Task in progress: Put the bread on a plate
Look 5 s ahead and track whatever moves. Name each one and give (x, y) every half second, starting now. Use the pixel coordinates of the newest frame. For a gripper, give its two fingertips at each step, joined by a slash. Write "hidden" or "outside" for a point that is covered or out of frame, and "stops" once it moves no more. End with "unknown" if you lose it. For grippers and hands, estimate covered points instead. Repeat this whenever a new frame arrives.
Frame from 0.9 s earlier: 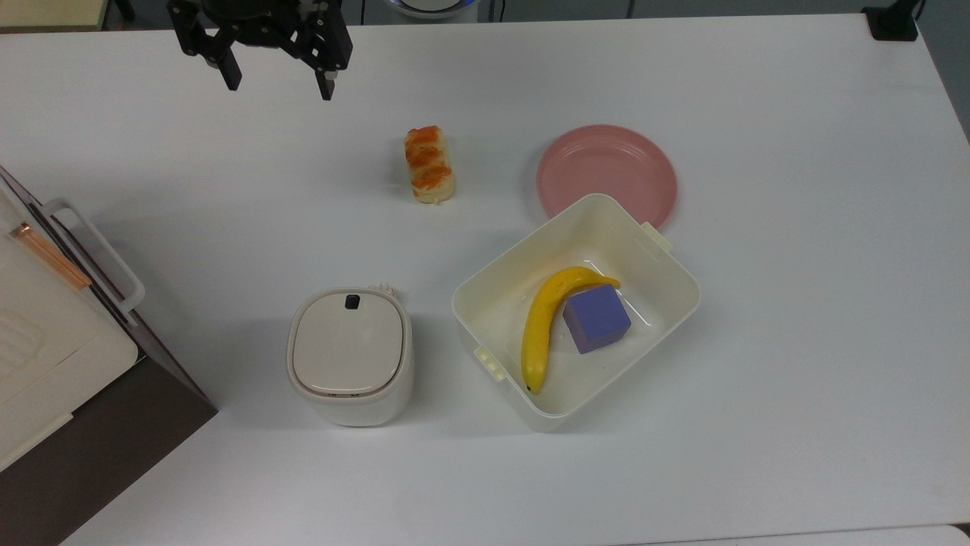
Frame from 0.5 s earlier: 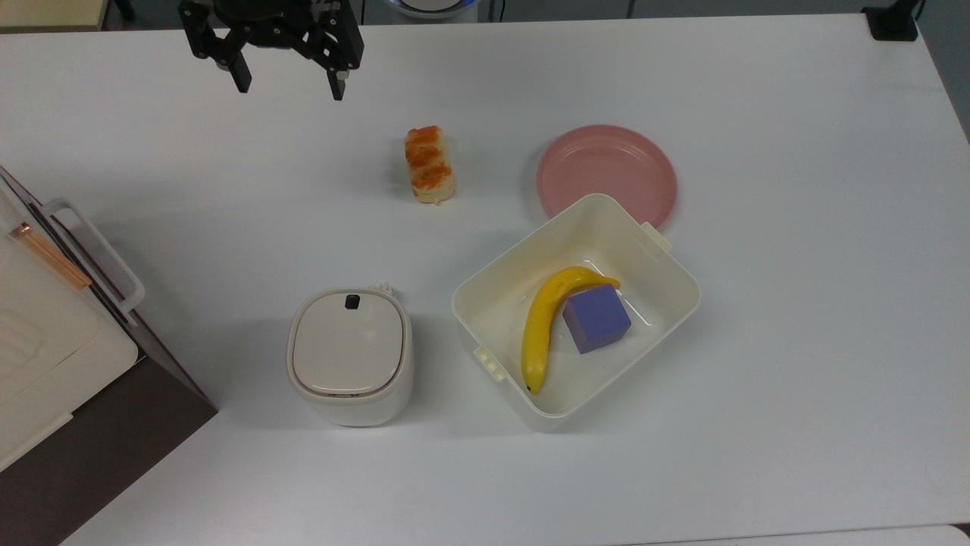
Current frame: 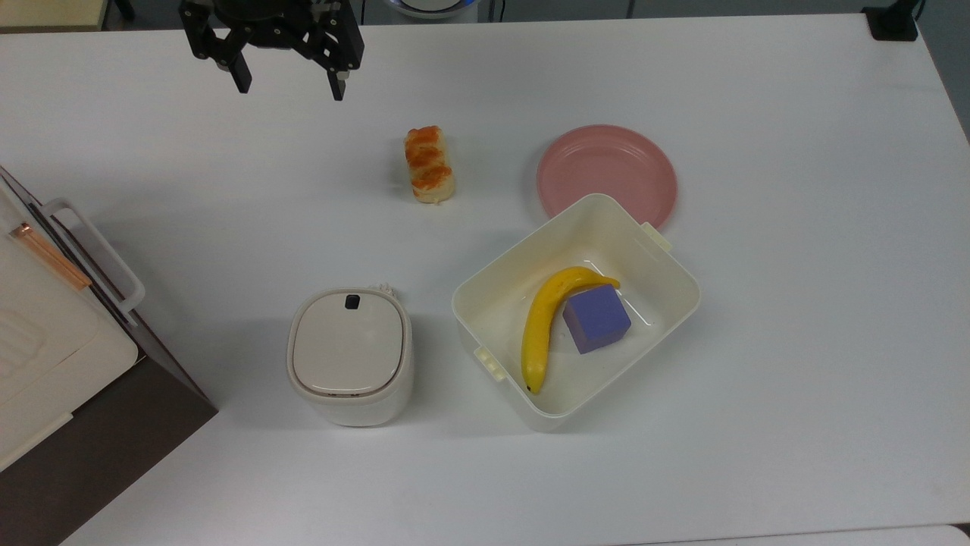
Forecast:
golden bread roll: (429, 164) (429, 164) (429, 164) (429, 164) (429, 164) (429, 164) (429, 164) (429, 164) (429, 162) (468, 135) (552, 110)
gripper: (247, 84)/(334, 91) (253, 87)/(340, 94) (288, 95)/(376, 96) (304, 96)/(390, 95) (367, 95)/(441, 89) (406, 128)/(466, 114) (406, 156)/(460, 138) (413, 159)/(436, 152) (419, 160)/(427, 157) (454, 129)/(462, 126) (552, 85)/(560, 83)

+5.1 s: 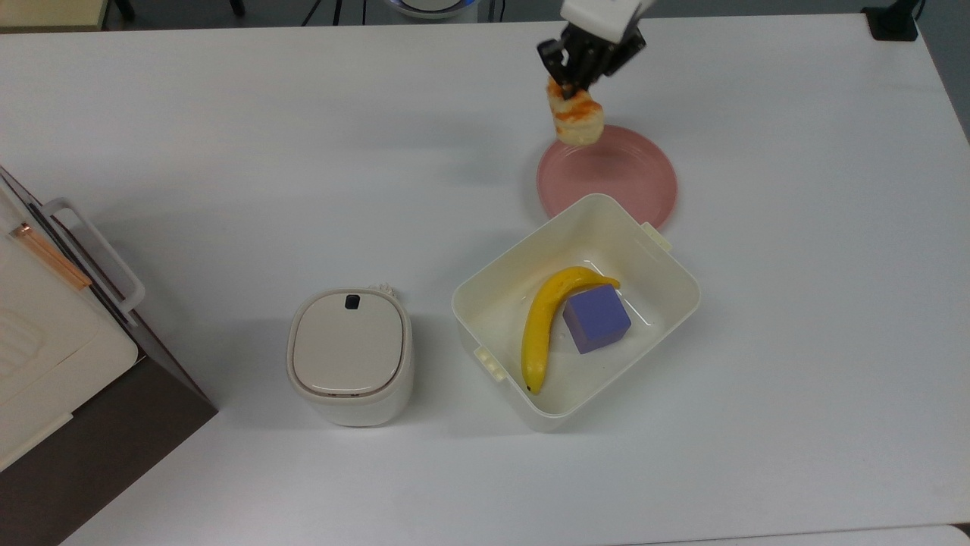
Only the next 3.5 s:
golden bread roll: (574, 108) (599, 164) (624, 166) stops
gripper: (571, 98)/(579, 96) (596, 156)/(604, 155) (609, 149)/(639, 147) (570, 134)/(624, 127) (481, 91)/(541, 79) (344, 91)/(428, 93) (261, 98)/(348, 105) (260, 59)/(348, 65)

